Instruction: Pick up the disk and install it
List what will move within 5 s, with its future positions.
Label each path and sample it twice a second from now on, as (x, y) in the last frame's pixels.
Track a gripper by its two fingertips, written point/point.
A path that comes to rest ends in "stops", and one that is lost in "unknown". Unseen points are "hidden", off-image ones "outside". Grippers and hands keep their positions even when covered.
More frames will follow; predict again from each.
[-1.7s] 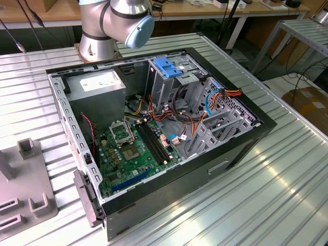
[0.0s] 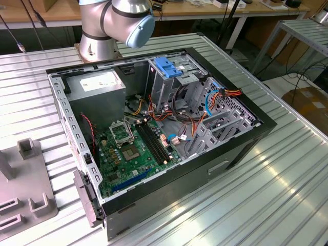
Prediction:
hard disk in blue caddy: hidden hidden (1, 78) (1, 75) (2, 70) (2, 65) (3, 59) (4, 54) (5, 51) (7, 49) (10, 48)

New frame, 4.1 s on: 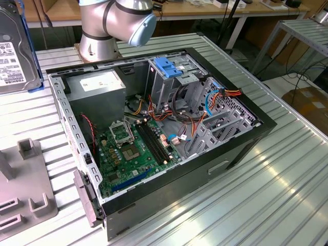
hard disk in blue caddy: (5, 50) (7, 48) (11, 48) (15, 47) (22, 47) (29, 47) (36, 46) (44, 46) (51, 46) (58, 46) (64, 48)
gripper: outside outside outside outside outside (1, 27)/(3, 36) (10, 27)/(12, 36) (17, 26)/(20, 35) (27, 26)/(30, 35) (37, 26)/(40, 34) (45, 27)/(49, 36)

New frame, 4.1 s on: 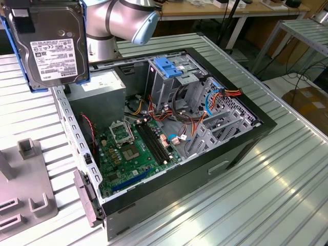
hard disk in blue caddy: (52, 46) (59, 47) (66, 48) (73, 49) (79, 50) (86, 50) (93, 50) (102, 52) (110, 54) (117, 56) (119, 57)
gripper: (29, 26)/(32, 35) (40, 26)/(44, 34) (46, 28)/(49, 37) (50, 31)/(54, 39) (59, 32)/(64, 40) (67, 32)/(72, 40) (76, 32)/(81, 41) (80, 35)/(85, 43) (93, 37)/(98, 45) (102, 39)/(108, 47) (104, 40)/(110, 48)

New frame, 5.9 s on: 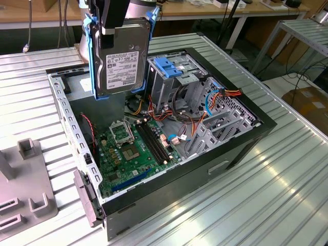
hard disk in blue caddy: (121, 58) (122, 60) (123, 61) (124, 61) (127, 62) (131, 62) (139, 61) (145, 61) (147, 62) stops
gripper: (104, 40)/(110, 48) (105, 41)/(111, 50) (105, 42)/(111, 50) (106, 43)/(112, 51) (108, 44)/(114, 52) (115, 44)/(122, 52) (122, 43)/(128, 51) (129, 44)/(136, 51) (132, 45)/(138, 52) stops

